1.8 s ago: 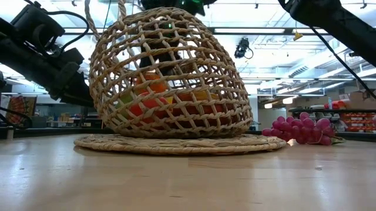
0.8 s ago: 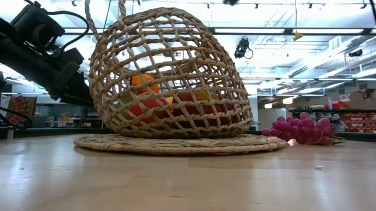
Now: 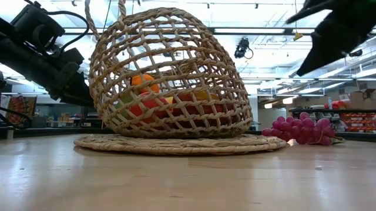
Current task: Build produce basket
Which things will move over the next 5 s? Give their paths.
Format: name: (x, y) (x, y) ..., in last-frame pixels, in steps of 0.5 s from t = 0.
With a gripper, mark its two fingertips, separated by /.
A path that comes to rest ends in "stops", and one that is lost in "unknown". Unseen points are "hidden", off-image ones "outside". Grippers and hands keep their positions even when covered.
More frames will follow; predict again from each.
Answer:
dark red pomegranate: hidden hidden hidden hidden hidden hidden hidden hidden (375, 124) (371, 125) (367, 125)
robot's right gripper: (300, 74)/(310, 64) (321, 75)/(320, 66) (308, 53)/(309, 57) (307, 12)/(278, 35) (310, 32)/(291, 53) (304, 33)/(291, 55) (312, 84)/(301, 80) outside/(375, 92) outside outside outside/(370, 118)

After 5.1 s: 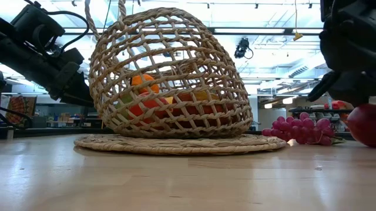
dark red pomegranate: (367, 125) (357, 114) (317, 69) (271, 26) hidden hidden hidden hidden hidden hidden (152, 23)
robot's right gripper: outside/(369, 118) outside/(363, 111) (362, 78)/(323, 77) outside/(242, 8) outside outside outside outside outside outside (137, 21)/(153, 44)

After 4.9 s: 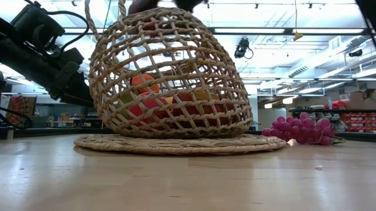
orange: (145, 88) (151, 95) (154, 99) (153, 99) (152, 100) (152, 100) (152, 100) (154, 101) stops
dark red pomegranate: (145, 13) (182, 63) (204, 93) (203, 94) (201, 96) stops
robot's left gripper: (93, 106)/(99, 102) (93, 106)/(99, 102) (93, 106)/(99, 102) (93, 106)/(99, 102) (93, 106)/(99, 102) (93, 106)/(99, 102) (93, 106)/(99, 102) (94, 105)/(101, 100) (107, 79)/(115, 70) (104, 75)/(115, 69) (99, 63)/(113, 59)
robot's right gripper: (138, 4)/(154, 31) (136, 69)/(150, 77) (144, 96)/(154, 98) (145, 96)/(158, 97) (161, 37)/(172, 45) (200, 3)/(207, 12) (242, 7)/(246, 18) (271, 29)/(266, 41) (263, 26)/(264, 35) (250, 26)/(256, 33) (247, 30)/(256, 39)

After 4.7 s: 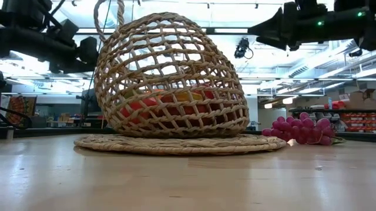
robot's left gripper: (97, 70)/(111, 66) (99, 61)/(113, 57) (96, 74)/(108, 75) (108, 93)/(117, 91) (120, 108)/(130, 106) (127, 112)/(138, 111) (126, 118)/(137, 120) (135, 98)/(145, 97) (140, 76)/(151, 70) (148, 87)/(157, 85) (140, 100)/(150, 98)
robot's right gripper: (248, 30)/(256, 38) (247, 31)/(256, 40) (243, 41)/(251, 54) (243, 35)/(251, 50) (243, 36)/(251, 50) (243, 36)/(251, 51) (243, 36)/(250, 52) (243, 36)/(250, 52) (243, 32)/(249, 49) (247, 18)/(245, 44) outside/(248, 34)

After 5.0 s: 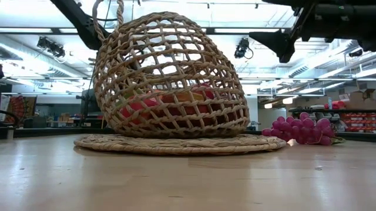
woven wicker basket: (171, 78) (171, 78) (173, 75) (175, 72) (177, 70) stops
orange: (157, 103) (157, 103) (160, 102) (164, 101) (167, 101) stops
dark red pomegranate: (200, 98) (200, 98) (205, 97) (211, 95) stops
red apple: hidden hidden hidden hidden (115, 121) (119, 108) (126, 92) (143, 45) (148, 9) hidden hidden
robot's left gripper: (140, 100)/(150, 98) (144, 117)/(155, 116) (133, 128)/(147, 128) (119, 131)/(132, 134) (121, 136)/(134, 136) (120, 116)/(133, 115) (126, 92)/(139, 88) (151, 44)/(162, 34) (171, 10)/outside outside outside
robot's right gripper: outside/(248, 34) outside/(249, 30) outside/(249, 30) outside/(249, 29) outside/(252, 21) outside/(252, 16) outside/(253, 15) outside/(253, 15) (267, 2)/(253, 32) outside/(281, 24) outside/(285, 24)

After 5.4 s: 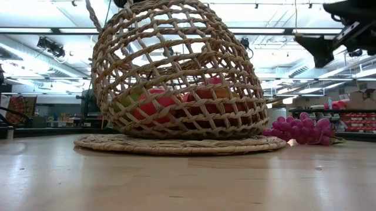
red apple: hidden hidden hidden hidden hidden (180, 40) (176, 51) (172, 64) (167, 78) (164, 81) (164, 81)
robot's left gripper: outside outside outside outside (179, 8)/outside (187, 55)/(202, 28) (178, 100)/(193, 82) (179, 102)/(194, 83) (195, 65)/(201, 45) (170, 28)/(173, 8) (138, 28)/(135, 9)

